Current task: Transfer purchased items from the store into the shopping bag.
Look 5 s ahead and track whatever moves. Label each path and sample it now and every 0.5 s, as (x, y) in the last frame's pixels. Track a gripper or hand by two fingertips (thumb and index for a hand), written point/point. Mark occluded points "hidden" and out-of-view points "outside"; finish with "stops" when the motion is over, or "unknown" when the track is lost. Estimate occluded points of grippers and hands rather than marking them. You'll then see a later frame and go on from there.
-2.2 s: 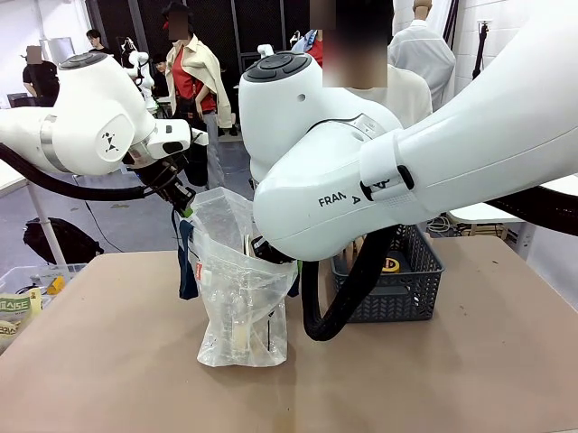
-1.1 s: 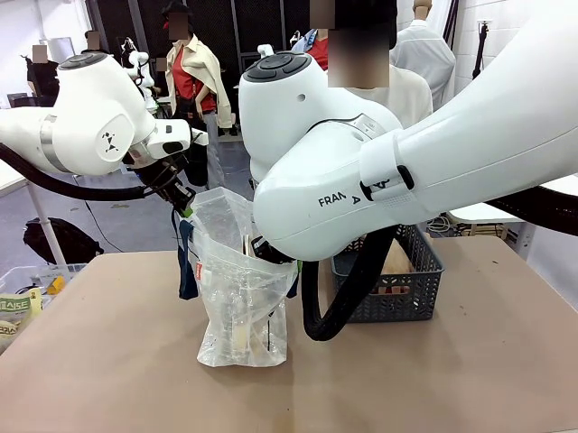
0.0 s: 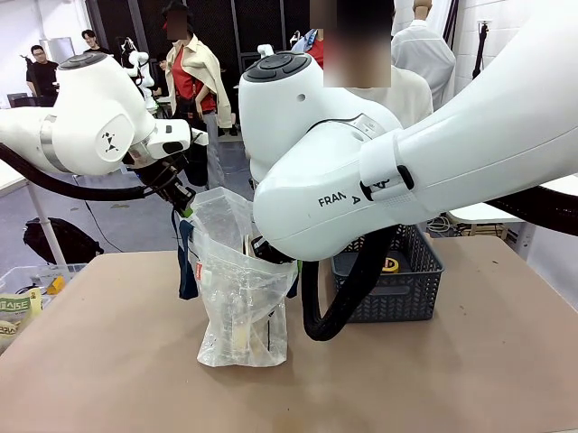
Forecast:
translucent shopping bag with blue handles: (239, 281) (239, 281) (239, 281) (239, 281) (239, 281) (239, 281) (239, 281) (239, 282) (236, 282) (232, 287) (228, 291)
gray plastic basket: (386, 274) (386, 274) (386, 274) (386, 274) (386, 274) (386, 274) (385, 274) (382, 271) (371, 255) (408, 221) (444, 186)
small round yellow container: (388, 266) (388, 266) (388, 266) (328, 246) (267, 226) (221, 227) (229, 290) (230, 292) (233, 297) hidden hidden
hand on the left: (318, 221)/(303, 235) (246, 226)/(225, 236) (319, 226)/(307, 241) (291, 220)/(279, 234) (263, 215)/(250, 226) (247, 209)/(230, 218) (298, 214)/(284, 228) (336, 235)/(328, 252) (331, 223)/(322, 239) (370, 201)/(370, 214) (410, 179)/(417, 190)
hand on the right: (419, 230)/(430, 244) (419, 230)/(430, 244) (419, 230)/(430, 244) (419, 230)/(430, 244) (419, 230)/(430, 244) (419, 230)/(430, 244) (419, 230)/(430, 244) (416, 228)/(427, 241) (406, 216)/(417, 226) outside outside
robot's left gripper: (188, 215)/(188, 215) (188, 215)/(188, 215) (188, 215)/(188, 215) (188, 215)/(188, 215) (188, 215)/(188, 215) (188, 215)/(188, 215) (188, 215)/(188, 215) (188, 215)/(188, 215) (192, 215)/(192, 215) (201, 221)/(201, 221) (212, 224)/(211, 224)
robot's right gripper: (295, 269)/(294, 269) (295, 269)/(294, 269) (295, 269)/(294, 269) (294, 269)/(294, 269) (294, 269)/(294, 269) (294, 269)/(294, 269) (295, 269)/(294, 269) (294, 269)/(294, 269) (285, 268)/(285, 269) (258, 260)/(258, 261) (244, 257)/(244, 257)

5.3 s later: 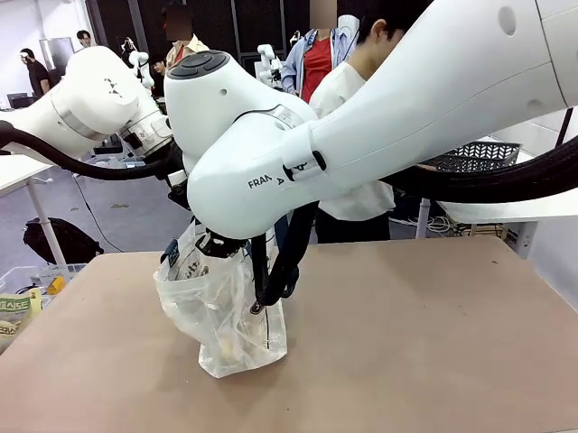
gray plastic basket: (466, 165) (486, 165) (506, 165) (517, 168) (515, 172) stops
hand on the left: (433, 166)/(445, 175) (454, 158)/(466, 169) (474, 151)/(488, 163) (490, 156)/(504, 168) (496, 174)/(509, 181) (496, 182)/(510, 184) (494, 182)/(508, 186) stops
robot's left gripper: (216, 222)/(216, 223) (220, 223)/(220, 223) (225, 221)/(222, 224) (233, 216)/(220, 227) (241, 208)/(222, 224) (250, 210)/(229, 221) (250, 217)/(233, 223) (246, 222)/(240, 223) (242, 224)/(242, 224) stops
robot's right gripper: (237, 259)/(237, 259) (226, 267)/(226, 267) (218, 269)/(218, 269) (215, 272)/(215, 272) (209, 276)/(209, 276) (206, 278)/(205, 278) (204, 278)/(204, 278) (204, 277)/(204, 278) (204, 274)/(203, 275) (214, 260)/(194, 275) (234, 215)/(193, 242)

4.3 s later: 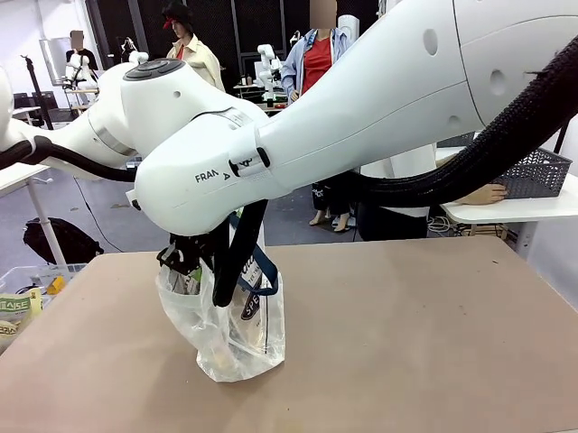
translucent shopping bag with blue handles: (226, 297) (227, 295) (226, 293) (225, 293) (225, 292) (226, 292) (224, 289) (197, 271) (152, 244) (108, 216) (81, 234)
hand on the right: outside outside outside outside (453, 141)/(465, 138) (454, 143)/(466, 141) (447, 152)/(458, 149) (443, 162)/(454, 157) (443, 169)/(454, 165) (443, 177)/(453, 173) (444, 178)/(455, 175)
robot's left gripper: (242, 224)/(242, 224) (242, 225)/(242, 225) (241, 225)/(241, 225) (236, 224)/(235, 224) (235, 225)/(235, 225) (235, 226)/(235, 226) (236, 226)/(235, 226) (228, 182)/(228, 182) (180, 161)/(179, 161) (115, 152)/(115, 152) (62, 164)/(62, 164)
robot's right gripper: (209, 269)/(198, 278) (224, 237)/(191, 261) (275, 178)/(230, 200) (449, 140)/(393, 150) (558, 173)/(499, 169) (497, 200)/(447, 193) (513, 193)/(462, 186) stops

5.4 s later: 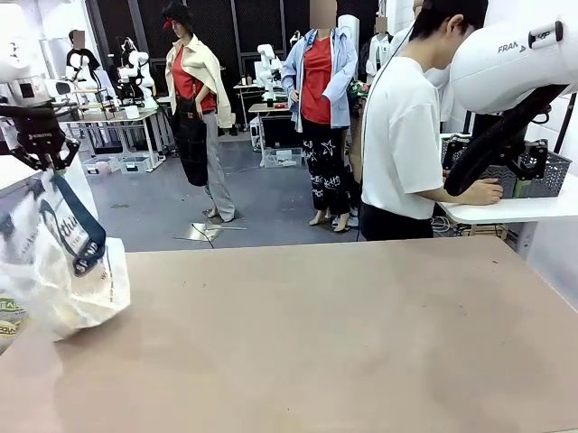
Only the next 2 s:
translucent shopping bag with blue handles: (63, 257) (73, 261) (82, 264) (89, 267) (89, 267)
robot's left gripper: (61, 186)/(59, 186) (70, 169)/(49, 171) (126, 123)/(93, 132) (207, 159)/(174, 166) (219, 194)/(187, 190)

